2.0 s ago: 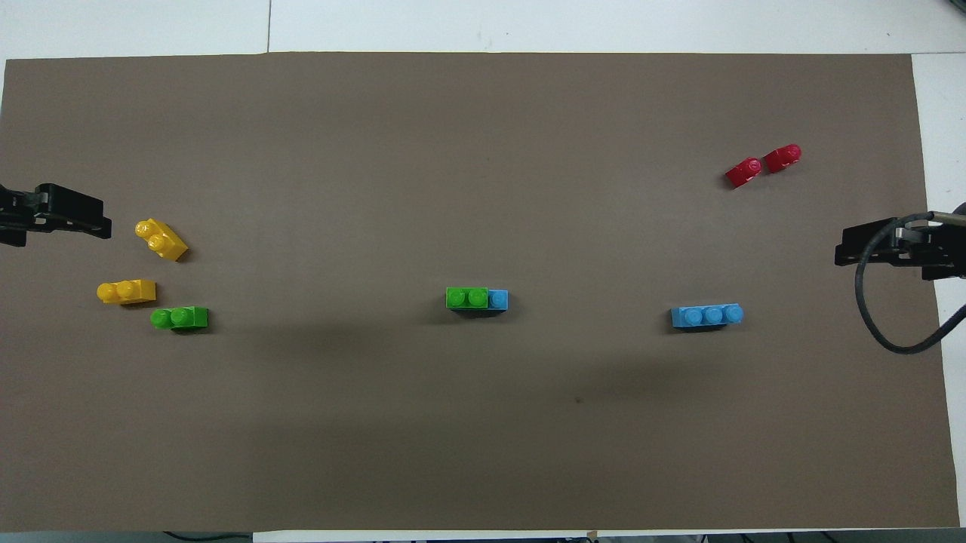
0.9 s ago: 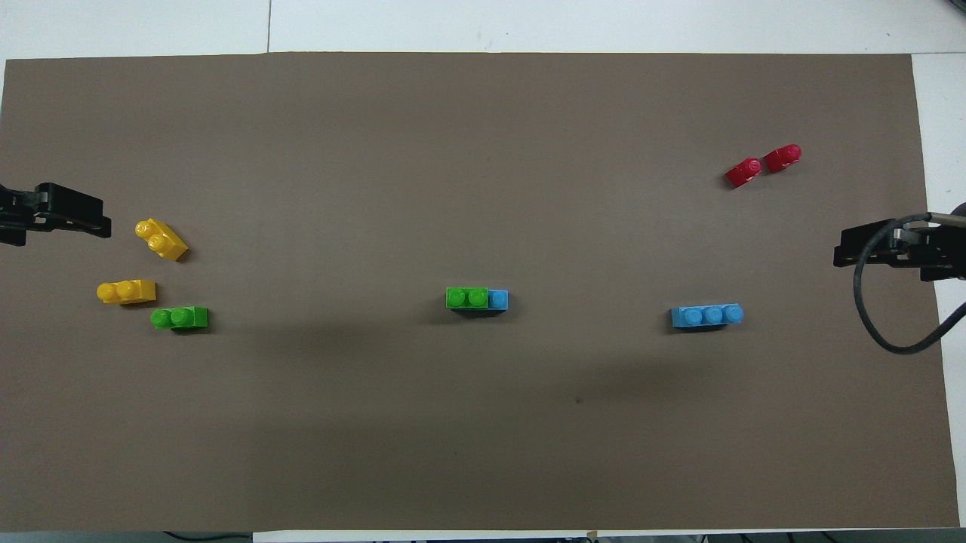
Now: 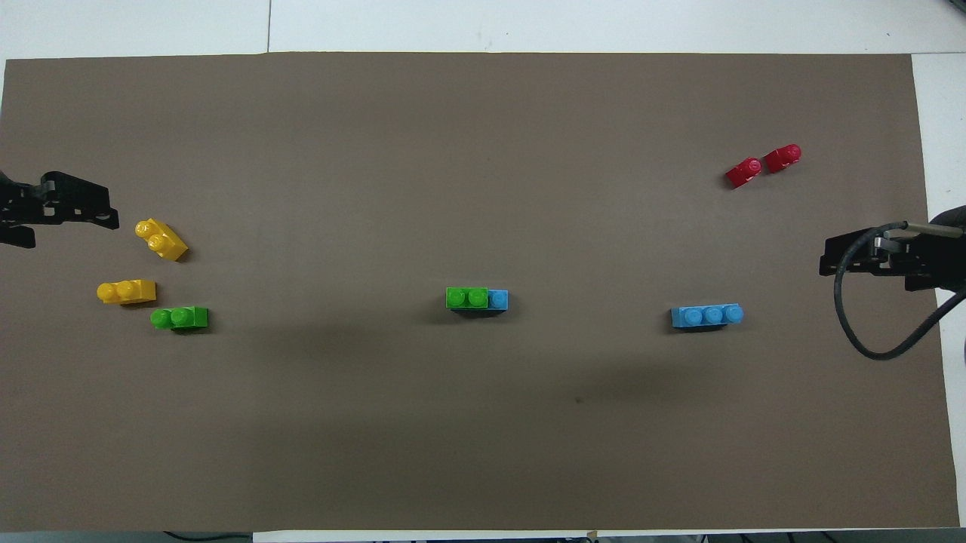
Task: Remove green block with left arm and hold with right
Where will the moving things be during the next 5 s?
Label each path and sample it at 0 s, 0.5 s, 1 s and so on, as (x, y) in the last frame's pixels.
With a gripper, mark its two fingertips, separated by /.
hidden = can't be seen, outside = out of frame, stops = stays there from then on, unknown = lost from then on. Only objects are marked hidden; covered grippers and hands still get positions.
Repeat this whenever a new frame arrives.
robot's left gripper: (111, 218)/(32, 237) (136, 188)/(78, 243) (163, 169)/(140, 244) (193, 179)/(181, 256) (275, 198)/(279, 273) (374, 241)/(380, 310) (425, 252)/(435, 315) (438, 257)/(446, 317) (436, 261)/(447, 319) (439, 270)/(451, 327) (452, 282)/(463, 337)
robot's right gripper: (905, 281)/(825, 266) (855, 291)/(779, 265) (746, 314)/(696, 262) (637, 322)/(602, 267) (589, 328)/(563, 271) (574, 322)/(554, 265) (558, 318)/(543, 261) (535, 319)/(527, 262) (520, 320)/(516, 264) (510, 328)/(506, 274) (503, 326)/(501, 273)

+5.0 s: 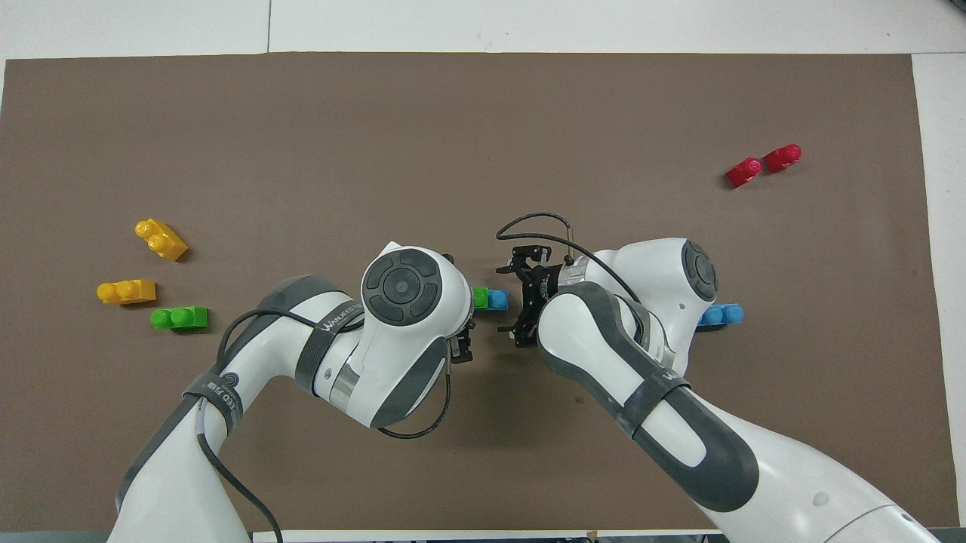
green block: (468, 299) (468, 299) (468, 299) (468, 301) (468, 302) hidden hidden hidden (398, 270) (333, 257) (248, 256)
long blue block: (477, 300) (477, 300) (477, 301) (477, 303) (477, 303) (477, 303) (477, 303) (474, 300) (476, 302) (483, 298) (561, 267)
robot's left gripper: (452, 282)/(463, 337) (452, 278)/(463, 333) (450, 277)/(462, 331) (453, 278)/(465, 332) (453, 277)/(465, 331) (457, 289)/(463, 316) (459, 292)/(463, 312) (455, 288)/(459, 308) (401, 265)/(406, 287) (332, 247)/(333, 270) (240, 239)/(236, 261)
robot's right gripper: (503, 326)/(501, 273) (499, 329)/(496, 276) (498, 326)/(495, 278) (492, 313)/(491, 291) (492, 312)/(490, 292) (492, 312)/(490, 292) (493, 311)/(491, 291) (489, 307)/(487, 287) (492, 311)/(490, 291) (496, 309)/(494, 289) (570, 271)/(564, 251)

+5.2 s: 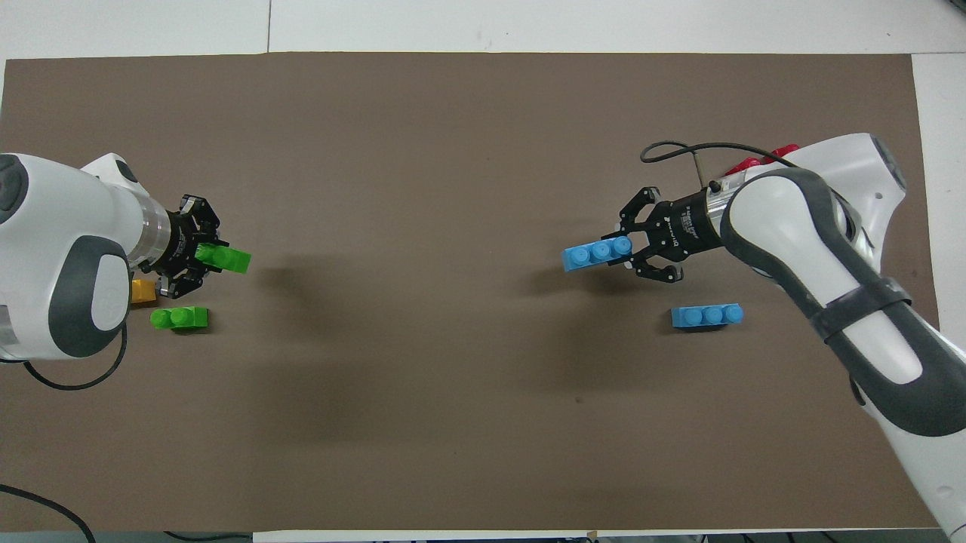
long blue block: (596, 253) (663, 255) (697, 265) (714, 269) (720, 272) stops
robot's left gripper: (221, 243)/(216, 264) (225, 247)/(217, 265) (232, 246)/(224, 263) (238, 236)/(218, 269) (211, 205)/(184, 254) (172, 177)/(135, 227) (143, 170)/(84, 204) (105, 195)/(31, 211) (88, 199)/(9, 209) (93, 205)/(16, 215) (100, 208)/(23, 216)
robot's right gripper: (608, 261)/(603, 241) (677, 261)/(670, 242) (714, 271)/(707, 253) (727, 273)/(721, 255) (730, 277)/(724, 258) (739, 285)/(730, 258) (759, 275)/(744, 227) (787, 267)/(765, 212) (841, 269)/(795, 216) (924, 259)/(845, 235) (958, 262)/(870, 252)

